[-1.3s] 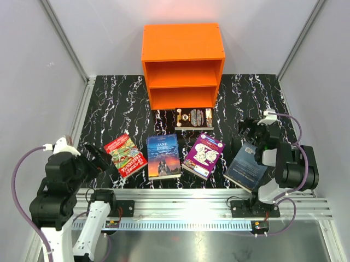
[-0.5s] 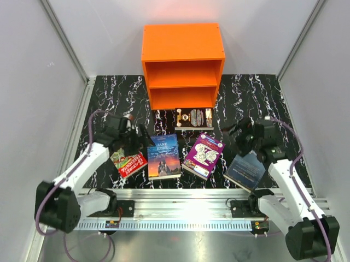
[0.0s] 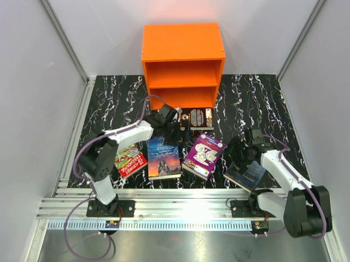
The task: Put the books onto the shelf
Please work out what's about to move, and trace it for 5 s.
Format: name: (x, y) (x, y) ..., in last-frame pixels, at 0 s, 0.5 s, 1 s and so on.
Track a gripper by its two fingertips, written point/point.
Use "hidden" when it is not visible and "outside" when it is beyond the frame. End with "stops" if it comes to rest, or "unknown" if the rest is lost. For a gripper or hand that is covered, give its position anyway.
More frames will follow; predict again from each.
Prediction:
purple book: (203, 156) (205, 156) (207, 156) (208, 156) (208, 153) (208, 151) (209, 151) (210, 152) (211, 152) (213, 154) (226, 150)
robot's left gripper: (178, 145)/(194, 143) (190, 157)/(205, 157) (198, 154)/(213, 153) (202, 160)/(211, 159) (204, 164)/(204, 164) (210, 153)/(210, 153) (212, 151)/(212, 151) (211, 150)/(211, 150) (209, 152)/(210, 151) (192, 166)/(205, 161) (197, 151)/(216, 143)
robot's right gripper: (216, 155)/(227, 170) (214, 156)/(225, 170) (210, 154)/(221, 168) (210, 155)/(221, 168) (211, 154)/(222, 167) (211, 145)/(220, 158) (213, 147)/(223, 159) (212, 147)/(217, 161) (212, 148)/(213, 154) (212, 153)/(213, 157) (234, 148)/(235, 153)

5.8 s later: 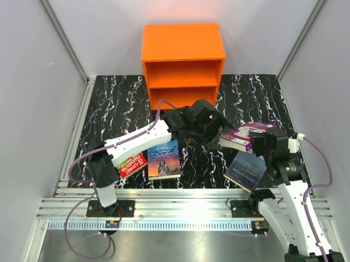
purple book: (248, 136) (256, 125) (257, 104) (226, 101) (199, 83) (195, 79) (190, 75) (186, 72) (186, 74) (185, 76) (185, 73)
robot's left gripper: (222, 148)/(235, 130) (230, 140)/(243, 122) (213, 132)/(224, 118) (165, 129)/(179, 118) (130, 155)/(144, 147) (126, 164)/(142, 158) (121, 161)/(135, 160) (116, 158)/(132, 159) (118, 159)/(134, 160) (119, 162)/(134, 160) (119, 162)/(134, 158)
robot's right gripper: (252, 133)/(252, 138) (259, 122)/(259, 127) (266, 102)/(266, 107) (229, 104)/(229, 108) (205, 80)/(204, 84) (191, 77)/(191, 81) (197, 67)/(195, 77) (193, 65)/(191, 81) (182, 84)/(180, 100) (182, 71)/(180, 87) (194, 72)/(192, 88)

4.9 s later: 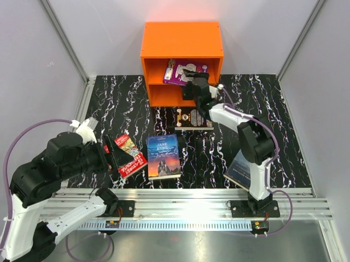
blue Jane Eyre book: (164, 157) (164, 157) (164, 157) (164, 157) (162, 157) (161, 159) (161, 159) (162, 159) (164, 158) (162, 149) (160, 139)
robot's left gripper: (118, 162)/(134, 158) (127, 163)/(142, 157) (136, 162)/(151, 155) (143, 167)/(160, 159) (147, 170)/(163, 161) (149, 171)/(164, 163) (149, 173)/(163, 164) (149, 165)/(162, 155) (154, 174)/(160, 161) (159, 166)/(159, 164) (157, 142)/(159, 138)
robot's right gripper: (185, 70)/(183, 86) (203, 69)/(202, 85) (205, 100)/(208, 116) (176, 151)/(188, 162) (167, 155)/(178, 166) (168, 156)/(178, 166) (173, 162)/(176, 164) (176, 159)/(180, 161) (173, 156)/(175, 158) (177, 158)/(179, 160) (183, 144)/(196, 155)

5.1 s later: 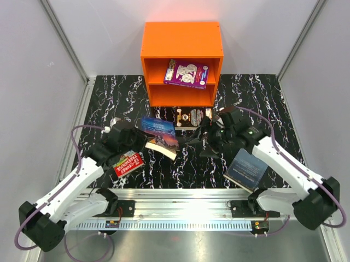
blue Jane Eyre book: (160, 137) (168, 138) (174, 136) (177, 137) (180, 142) (181, 149) (181, 156) (181, 158) (180, 157) (183, 155) (193, 133)
black book: (194, 118) (195, 117) (200, 116) stops
robot's left gripper: (153, 140)/(155, 137) (160, 144)/(163, 140) (169, 134)/(173, 131) (168, 133)/(171, 129) (171, 137)/(175, 134) (176, 141)/(180, 138) (168, 156)/(181, 146) (156, 174)/(170, 161) (162, 174)/(171, 161) (169, 160)/(171, 157) (178, 133)/(181, 131)
robot's right gripper: (187, 142)/(200, 154) (182, 143)/(188, 159) (179, 142)/(183, 160) (179, 135)/(182, 153) (178, 137)/(181, 153) (181, 144)/(183, 151) (191, 140)/(192, 145) (193, 144)/(195, 148) (191, 144)/(193, 148) (193, 144)/(194, 148) (208, 126)/(223, 138)

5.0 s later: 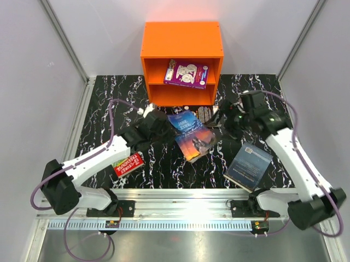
blue Jane Eyre book: (192, 135) (200, 111) (196, 101) (194, 92) (185, 84) (184, 76) (187, 70) (187, 68) (189, 68) stops
robot's left gripper: (178, 135)/(181, 133) (200, 102)/(203, 100) (200, 80)/(202, 78) (182, 93)/(182, 91) (174, 80)/(173, 78) (182, 82)/(183, 80) (175, 74)/(175, 71) (182, 72)/(182, 69) (184, 72)/(185, 68) (185, 71)/(186, 68) (187, 76)/(187, 59)
robot's right gripper: (206, 125)/(220, 137) (221, 147)/(239, 156) (219, 145)/(239, 153) (216, 144)/(235, 151) (216, 144)/(234, 152) (215, 149)/(234, 157) (217, 151)/(236, 159) stops

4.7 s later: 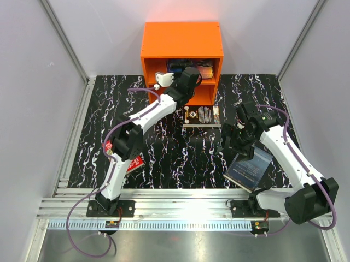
black book: (201, 116) (201, 116) (201, 116) (201, 116) (201, 116) (204, 116) (206, 117) (205, 119) (204, 122) (205, 128) (198, 137)
robot's left gripper: (185, 76)/(186, 62) (187, 84)/(187, 65) (173, 103)/(178, 84) (174, 125)/(188, 115) (179, 121)/(191, 112) (185, 121)/(194, 114) (191, 127)/(199, 120) (195, 123)/(205, 113) (195, 130)/(205, 119) (178, 129)/(188, 119) (166, 116)/(176, 110)
robot's right gripper: (217, 153)/(236, 160) (216, 153)/(235, 161) (214, 150)/(231, 159) (225, 118)/(235, 132) (220, 115)/(229, 128) (214, 112)/(223, 125) (214, 113)/(223, 125) (212, 117)/(219, 127) (213, 126)/(215, 128) (214, 131)/(216, 133) (210, 134)/(212, 137)

